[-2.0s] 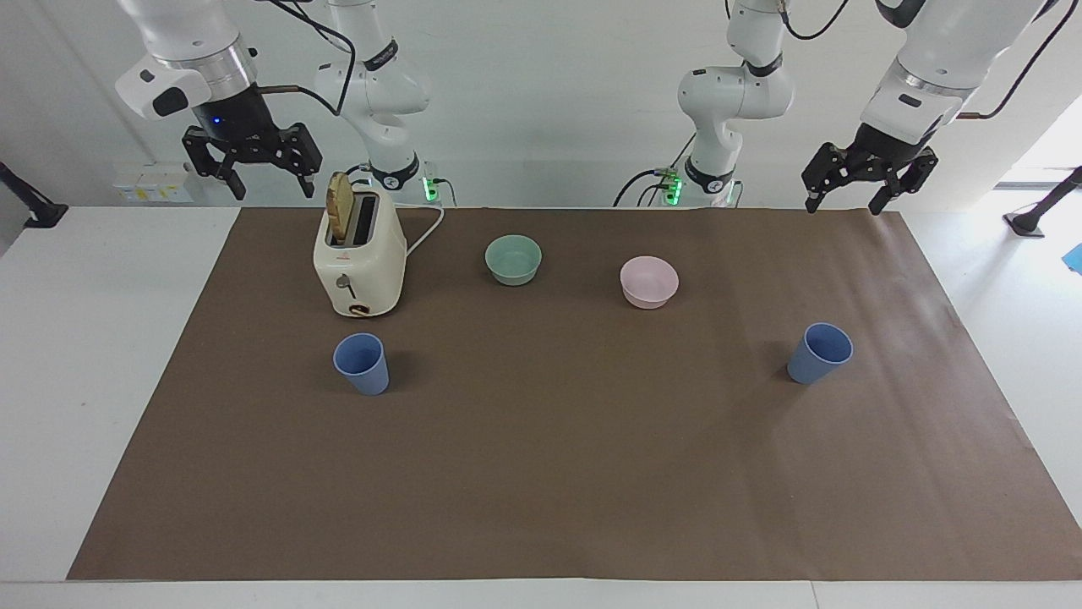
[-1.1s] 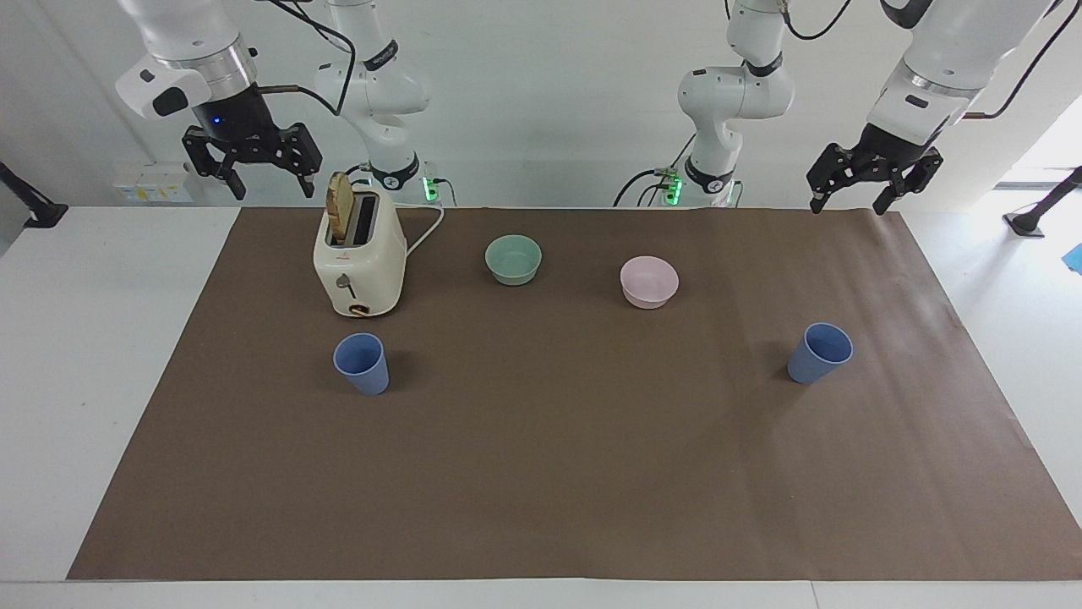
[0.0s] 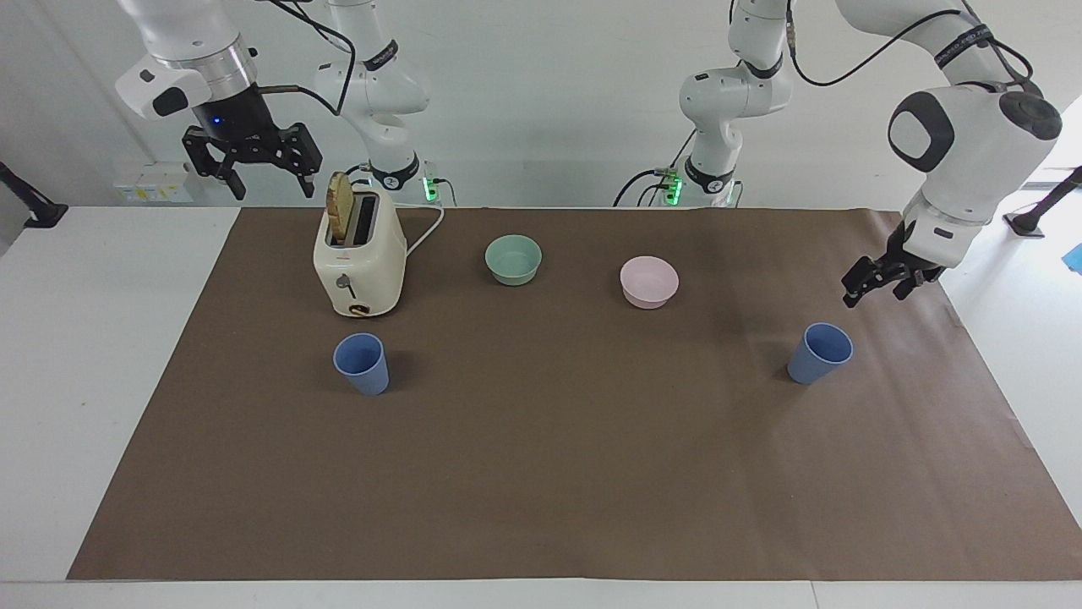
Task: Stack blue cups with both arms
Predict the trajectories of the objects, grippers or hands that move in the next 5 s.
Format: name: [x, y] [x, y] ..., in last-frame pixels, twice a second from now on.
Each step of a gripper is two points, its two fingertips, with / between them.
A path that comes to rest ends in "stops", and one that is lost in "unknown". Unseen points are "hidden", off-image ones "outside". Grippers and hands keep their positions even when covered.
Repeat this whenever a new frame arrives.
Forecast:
blue cup: [820, 354] [820, 354] [820, 354] [822, 354] [843, 354] [753, 343] [633, 334] [592, 345] [579, 348] stops
robot's left gripper: [853, 302]/[900, 294] [840, 343]/[883, 335] [828, 349]/[869, 340] [838, 352]/[846, 350] [868, 351]/[871, 350] [768, 337]/[770, 336] [639, 328]/[642, 328] [606, 343]/[609, 343] [593, 348]/[601, 346] [600, 355]/[641, 343] [687, 335]/[734, 325]

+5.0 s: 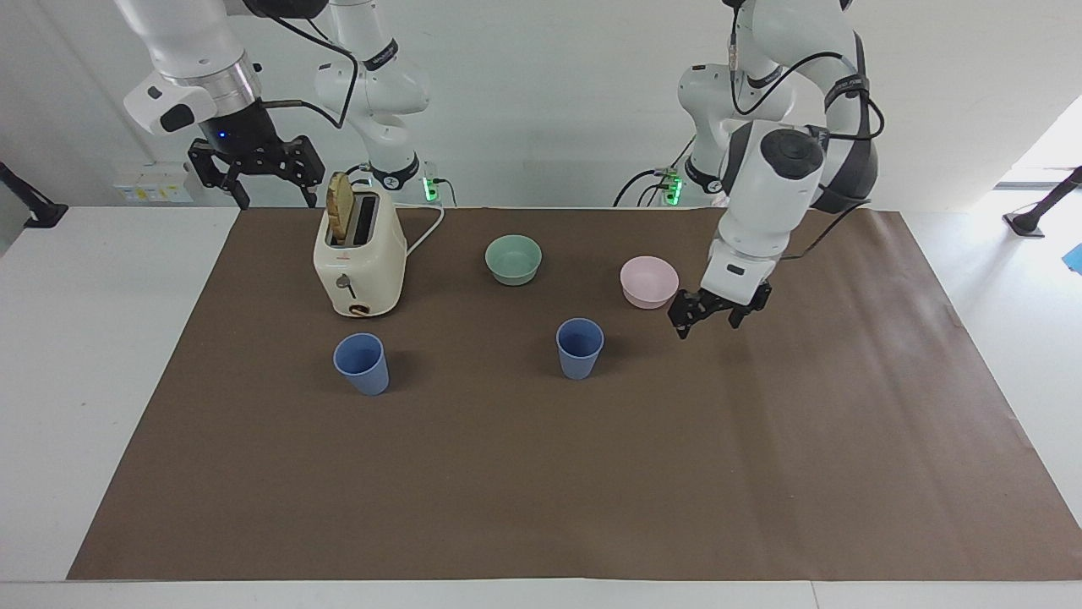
blue cup: [362, 364] [362, 364] [362, 364] [362, 364] [362, 363] [361, 360] [376, 358] [476, 331] [547, 305] [584, 304] [586, 317]
robot's left gripper: [685, 336]/[733, 326] [770, 312]/[823, 311] [797, 279]/[855, 283] [821, 236]/[881, 238] [837, 213]/[899, 214] [835, 214]/[896, 214] [831, 216]/[892, 216] stops
robot's right gripper: [248, 206]/[311, 204] [270, 282]/[328, 279] [296, 343]/[349, 341] [308, 354]/[358, 351] [322, 355]/[352, 354] [337, 356]/[340, 356] [349, 351]/[352, 351] [453, 320]/[456, 321] [522, 295]/[525, 294] [563, 300]/[566, 300] [560, 310]/[563, 310]

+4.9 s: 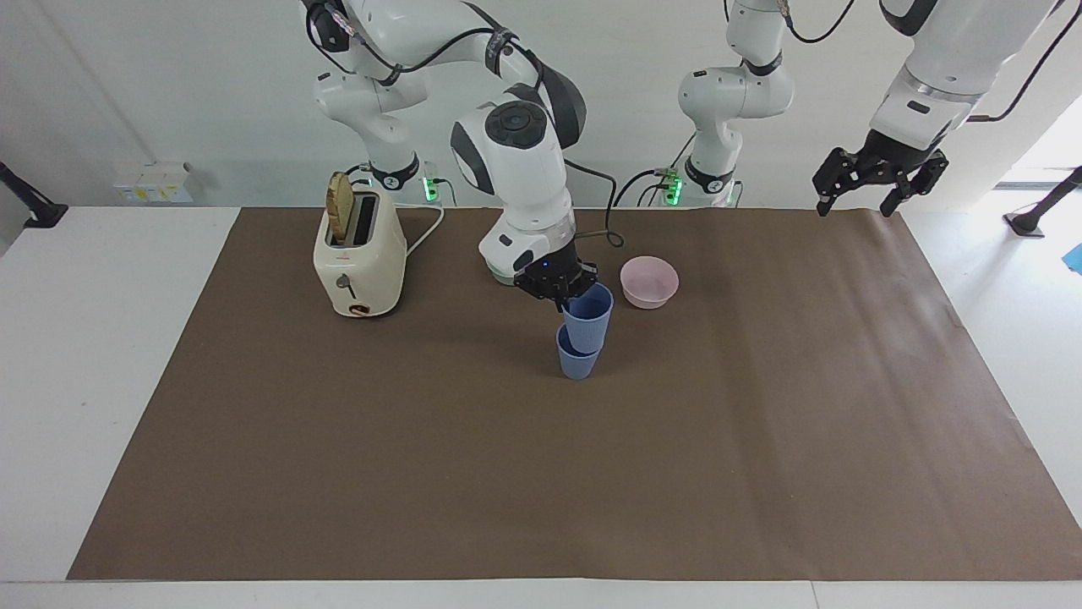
blue cup: [587, 316] [583, 319] [581, 324] [580, 335] stops
robot's right gripper: [561, 309]/[564, 309] [559, 311]/[562, 311] [553, 315]/[556, 315] [556, 328]/[558, 328] [543, 328]/[570, 328] [525, 328]/[574, 329] [460, 319]/[514, 322] [404, 301]/[462, 301] [323, 278]/[385, 277] [270, 246]/[336, 246] [260, 238]/[322, 240]

